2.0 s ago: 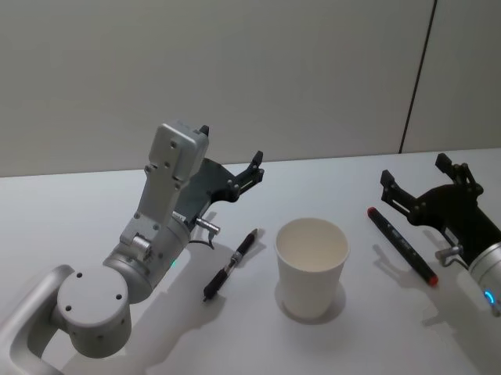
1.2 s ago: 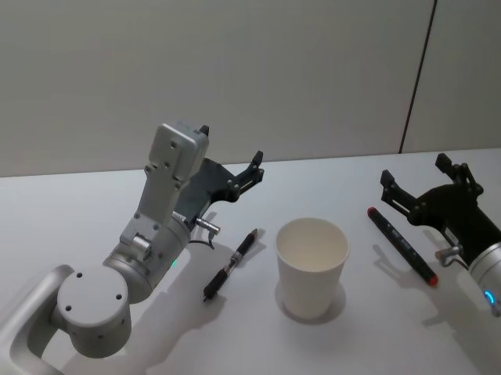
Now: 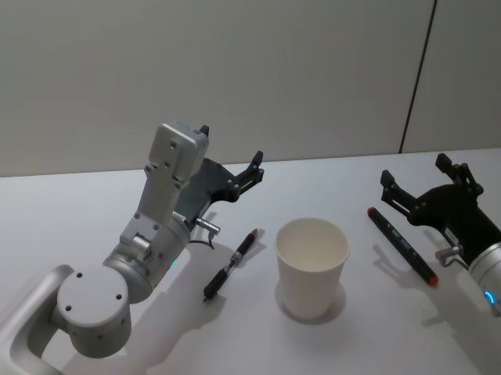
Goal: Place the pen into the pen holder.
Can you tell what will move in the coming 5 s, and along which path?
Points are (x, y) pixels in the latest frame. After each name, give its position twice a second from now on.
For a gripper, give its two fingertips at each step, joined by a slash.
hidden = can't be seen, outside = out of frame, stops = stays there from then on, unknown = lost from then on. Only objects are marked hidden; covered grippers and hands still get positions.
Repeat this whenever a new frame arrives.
robot's right gripper: (385, 173)/(438, 157) (385, 172)/(438, 155) (370, 155)/(417, 138) (349, 152)/(392, 132) (339, 149)/(379, 127) (342, 167)/(381, 146) (357, 205)/(395, 186) (375, 237)/(414, 221) (372, 238)/(410, 223) (368, 239)/(407, 224) (372, 238)/(402, 226)

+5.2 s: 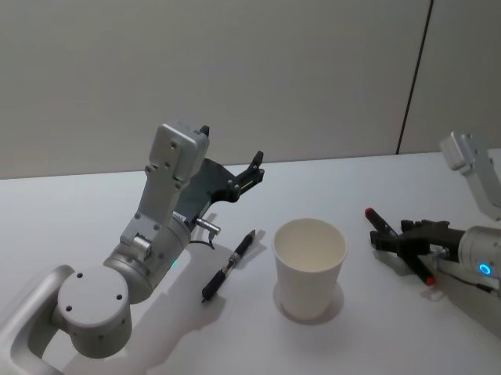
black marker with red ends: (402, 246) (402, 246) (402, 246) (402, 246) (402, 246) (402, 247) (399, 236) (393, 217) (388, 198) (387, 155) (368, 145)
robot's right gripper: (373, 238)/(401, 227) (374, 238)/(399, 228) (376, 238)/(396, 230) (378, 238)/(394, 231) (380, 237)/(393, 232) (382, 236)/(392, 233) (383, 236)/(391, 233) (376, 219)/(384, 215) (371, 179)/(380, 175) (371, 134)/(380, 130) (353, 129)/(361, 124)

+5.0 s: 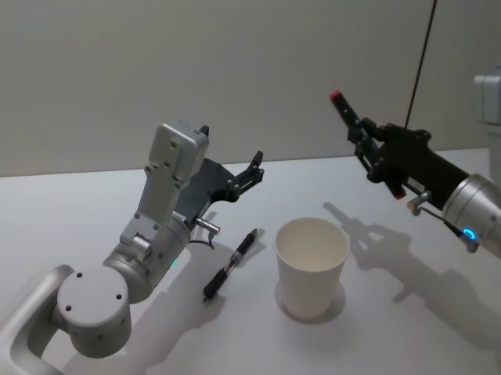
black marker with red ends: (368, 145) (334, 159) (305, 166) (297, 197) (300, 252) (326, 285) (318, 281) (327, 286) (324, 285) stops
white paper cup: (312, 268) (312, 268) (312, 268) (311, 267) (310, 265) (326, 276) stops
robot's right gripper: (353, 129)/(361, 124) (318, 144)/(325, 139) (289, 151)/(295, 145) (279, 167)/(284, 162) (274, 178)/(282, 169) (267, 187)/(287, 165) (288, 174)/(316, 148) (334, 161)/(369, 141) (387, 160)/(427, 148) (448, 168)/(493, 166) outside

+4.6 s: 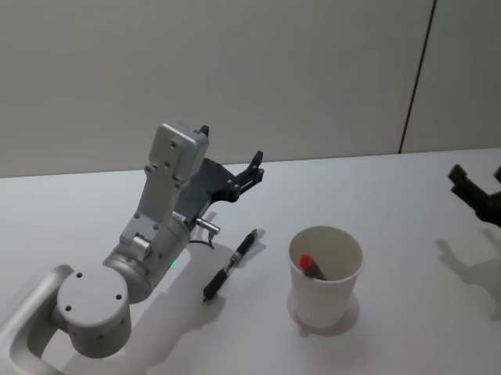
robot's left gripper: (208, 132)/(258, 157) (207, 136)/(257, 161) (203, 158)/(253, 180) (205, 181)/(254, 201) (207, 198)/(256, 217) (207, 211)/(255, 230) (207, 219)/(255, 238) (210, 235)/(258, 253) (207, 245)/(255, 262) (208, 254)/(255, 269) (211, 255)/(257, 272)
robot's right gripper: (459, 170)/outside outside outside outside (473, 181)/outside (400, 174)/(453, 160) (385, 173)/(438, 157) stops

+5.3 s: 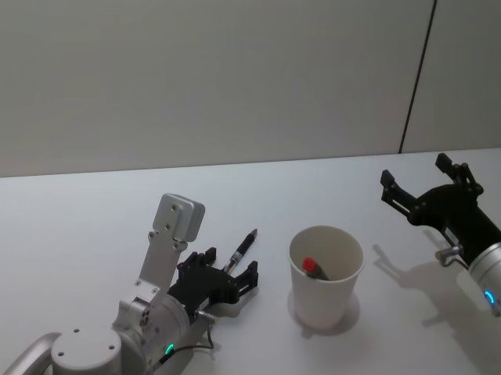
robot's left gripper: (216, 255)/(254, 269) (226, 260)/(242, 266) (232, 263)/(233, 263) (232, 263)/(234, 264) (231, 257)/(233, 258) (222, 220)/(223, 221) (214, 196)/(219, 198) (203, 184)/(230, 194) (194, 184)/(243, 200) (196, 210)/(244, 226) (192, 230)/(239, 247)

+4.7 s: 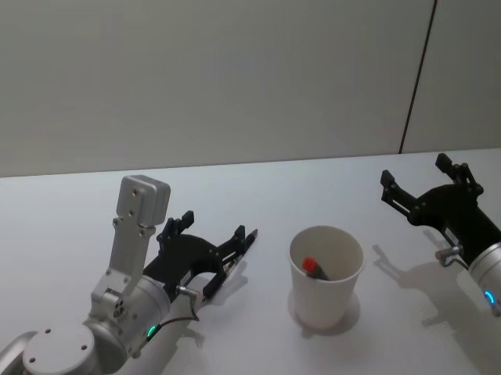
robot's left gripper: (194, 219)/(242, 234) (192, 236)/(239, 256) (198, 250)/(243, 274) (203, 263)/(248, 288) (206, 271)/(250, 296) (210, 275)/(249, 296) (213, 278)/(247, 296) (215, 280)/(245, 296) (217, 282)/(243, 295) (219, 283)/(240, 294) (221, 284)/(238, 293)

